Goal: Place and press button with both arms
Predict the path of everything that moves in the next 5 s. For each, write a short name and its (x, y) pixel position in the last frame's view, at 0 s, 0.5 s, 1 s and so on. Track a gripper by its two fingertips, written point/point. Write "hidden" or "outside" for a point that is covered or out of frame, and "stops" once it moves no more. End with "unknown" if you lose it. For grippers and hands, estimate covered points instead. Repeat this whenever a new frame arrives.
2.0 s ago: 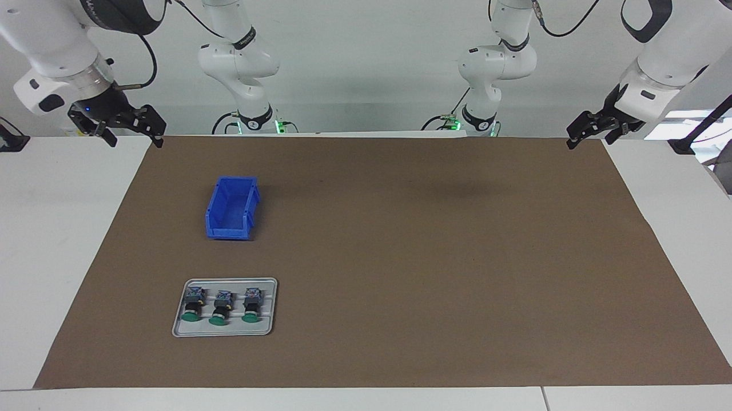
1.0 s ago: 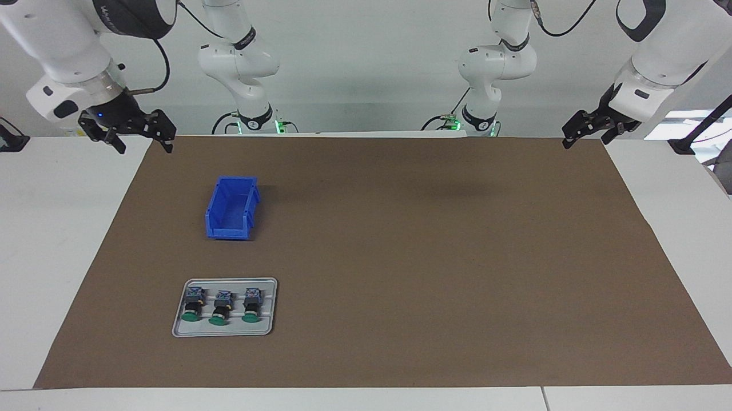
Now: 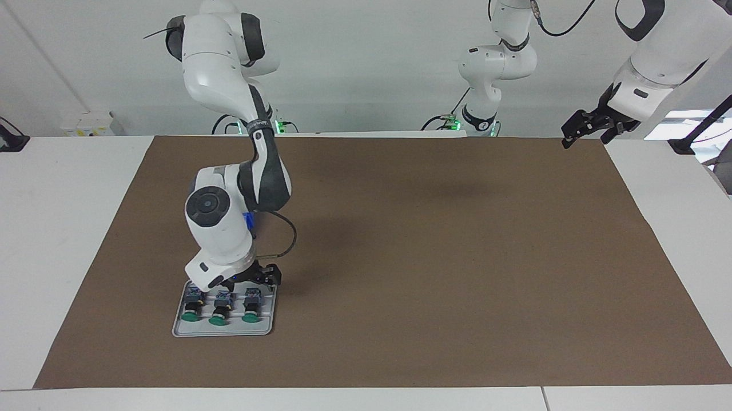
green push button: (252, 305) (252, 305) (252, 305) (258, 301) (300, 260) (357, 225) (372, 221) (381, 220) (387, 222) stops
robot's right gripper: (233, 289)/(268, 289) (237, 300)/(268, 298) (240, 301)/(266, 300) (248, 300)/(263, 299) (297, 250)/(312, 253) (354, 216)/(366, 224) (375, 216)/(379, 228) (385, 213)/(387, 224) (392, 219)/(394, 230) (387, 209)/(399, 233) (344, 194)/(362, 219)

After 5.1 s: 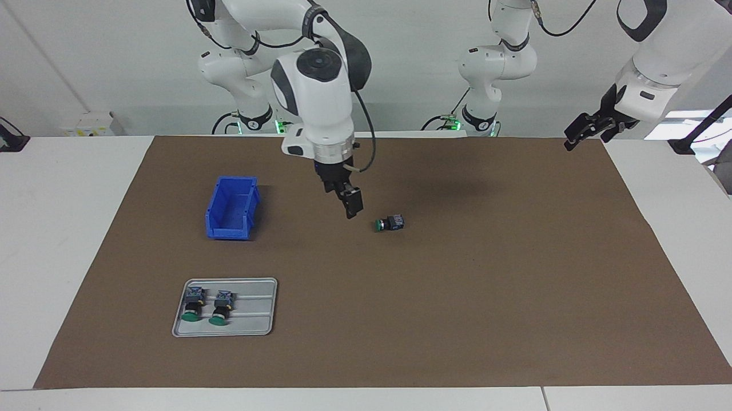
robot's left gripper: (570, 146)/(604, 138) (563, 150)/(594, 137) (517, 159)/(537, 137) (479, 175)/(488, 149) (444, 188)/(449, 162) (427, 206)/(429, 179) (418, 208)/(420, 181) (415, 207)/(413, 180) (400, 219)/(395, 193) (390, 232)/(383, 206) (389, 235)/(382, 209)
robot's right gripper: (331, 192)/(350, 216) (213, 161)/(248, 175) (127, 135)/(168, 137) (133, 134)/(174, 136) stops

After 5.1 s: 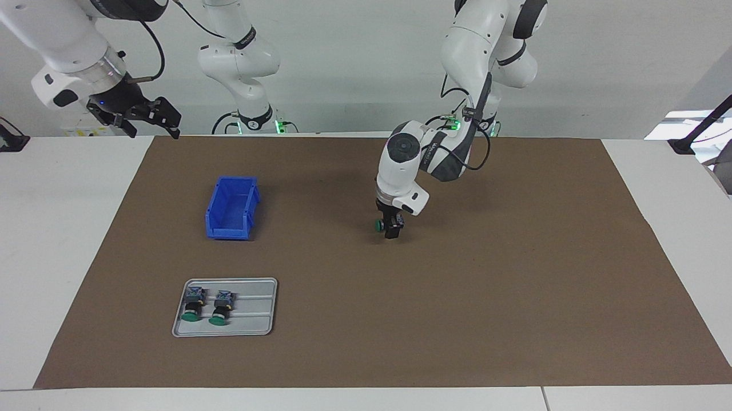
green push button: (390, 224) (390, 224) (392, 225) (400, 223) (410, 218) (413, 211) (414, 208) (413, 210) (410, 214) (408, 217) (406, 218)
robot's left gripper: (389, 236)/(382, 211) (386, 232)/(382, 219) (385, 231)/(383, 222) (403, 231)/(400, 221) (406, 225)/(404, 215) (410, 217)/(409, 207) (407, 210)/(406, 200) (410, 215)/(407, 206) (408, 221)/(405, 212) stops

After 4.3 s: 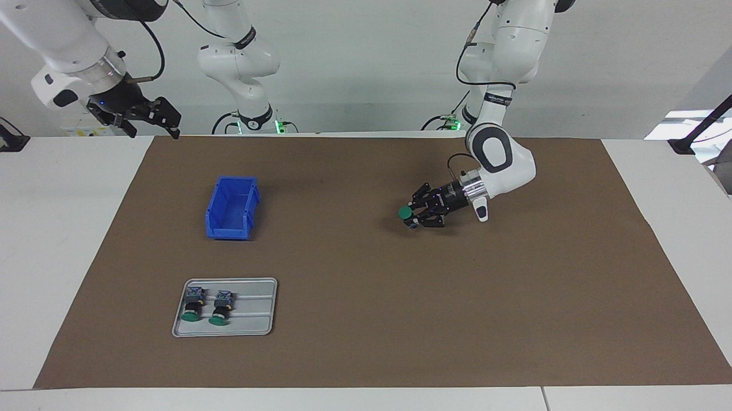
robot's left gripper: (406, 223)/(404, 214) (405, 225)/(402, 216) (404, 224)/(400, 215) (400, 223)/(397, 214) (399, 224)/(395, 212) (406, 230)/(397, 205) (416, 230)/(404, 207) (414, 223)/(402, 203) (413, 217)/(405, 199) (416, 212)/(418, 195) (427, 208)/(438, 191)

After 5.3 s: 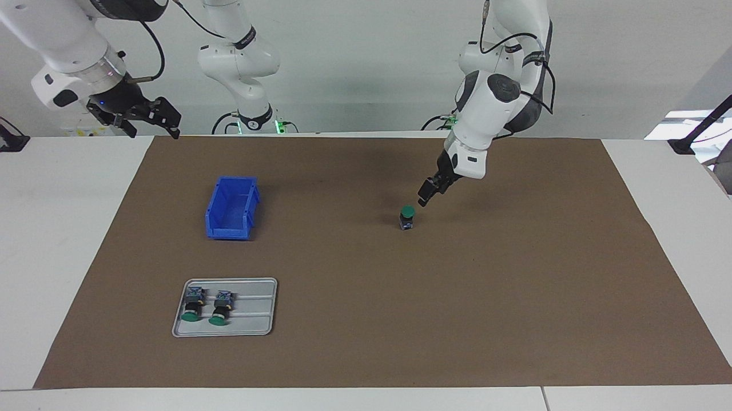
robot's left gripper: (423, 205)/(441, 192) (421, 194)/(423, 193) (414, 201)/(414, 201) (412, 206)/(412, 206) (411, 211)/(411, 211) (408, 210)/(408, 210) (408, 210)/(408, 210) (406, 211)/(407, 211) (415, 206)/(416, 206) (448, 194)/(463, 189) (512, 187)/(539, 178)

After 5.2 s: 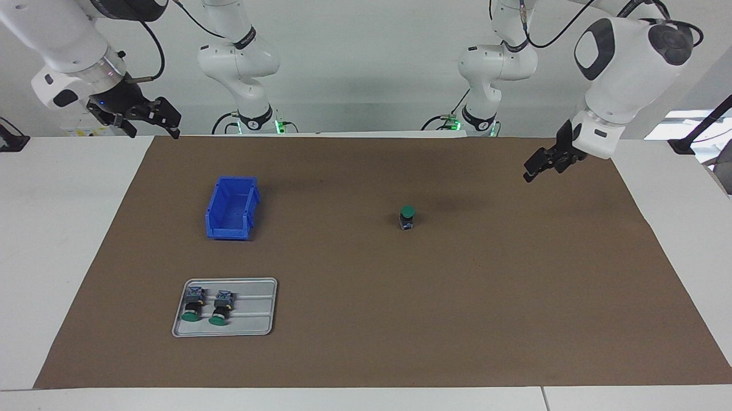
green push button: (407, 218) (407, 218) (407, 218) (407, 218) (407, 218) (407, 218) (407, 218) (385, 217) (348, 214) (235, 185) (221, 194)
robot's left gripper: (537, 173)/(567, 164) (564, 147)/(596, 138) (570, 145)/(602, 136) (562, 145)/(595, 136) (560, 145)/(593, 137) (559, 146)/(592, 138) (554, 148)/(589, 143) (558, 148)/(592, 143) (557, 148)/(592, 143) (563, 150)/(597, 144) (569, 154)/(603, 148)
robot's right gripper: (135, 134)/(175, 135) (137, 135)/(178, 134) (264, 144)/(304, 141) (389, 172)/(426, 172) (404, 213)/(435, 212) (396, 221)/(425, 214) (395, 224)/(417, 217) (400, 222)/(410, 219) (365, 221)/(377, 219) (229, 182)/(242, 181) (216, 196)/(228, 195)

